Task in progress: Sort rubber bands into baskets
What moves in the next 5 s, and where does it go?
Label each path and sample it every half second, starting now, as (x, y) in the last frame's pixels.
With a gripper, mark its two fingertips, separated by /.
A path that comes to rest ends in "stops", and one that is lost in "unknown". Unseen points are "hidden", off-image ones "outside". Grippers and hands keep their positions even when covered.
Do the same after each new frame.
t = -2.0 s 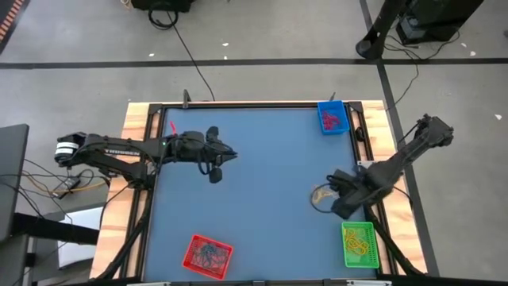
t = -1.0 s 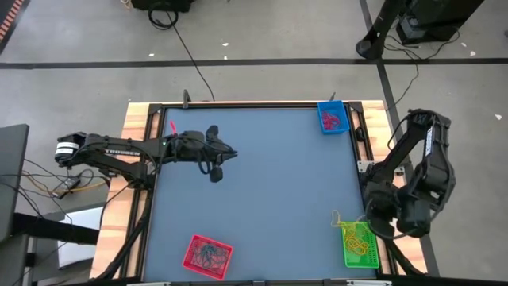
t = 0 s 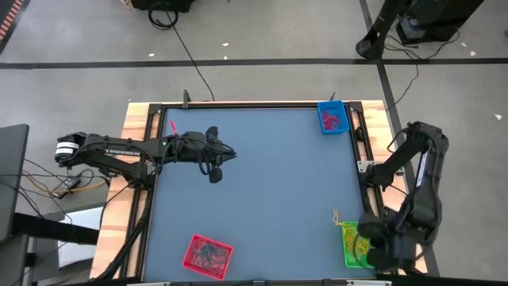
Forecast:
yellow rubber band: (339, 221) (339, 221) (339, 221) (339, 221) hidden hidden (347, 230) (350, 239) stops
robot's left gripper: (236, 154)/(236, 156) (236, 154)/(237, 156) (236, 154)/(236, 156) (236, 154)/(236, 156) (236, 154)/(236, 156) (236, 154)/(236, 156) (235, 154)/(236, 156) (235, 155)/(235, 157) (235, 155)/(235, 157) (235, 156)/(235, 158) (231, 188)/(231, 189)
robot's right gripper: (373, 245)/(373, 245) (371, 243)/(372, 242) (364, 239)/(366, 236) (344, 213)/(349, 207) (335, 225)/(338, 218) (339, 222)/(339, 221) (344, 225)/(344, 225) (373, 250)/(373, 250) (368, 259)/(368, 258) (346, 239)/(348, 232) (308, 183)/(312, 177)

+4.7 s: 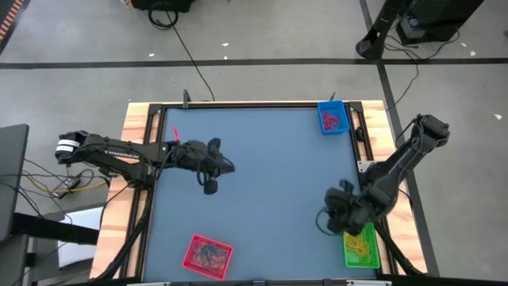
robot's left gripper: (235, 168)/(235, 169) (232, 184)/(232, 185) (234, 167)/(234, 168) (220, 153)/(221, 154) (207, 152)/(208, 153) (208, 154)/(208, 155) (206, 153)/(206, 154) (200, 153)/(200, 154) (197, 154)/(198, 155) (199, 157)/(199, 158) (198, 161)/(198, 162)
robot's right gripper: (325, 213)/(327, 206) (298, 180)/(301, 173) (278, 170)/(278, 170) (295, 160)/(295, 160) (312, 163)/(312, 163) (311, 163)/(311, 162) (311, 164)/(311, 163) (314, 165)/(314, 164) (314, 171)/(314, 171) stops

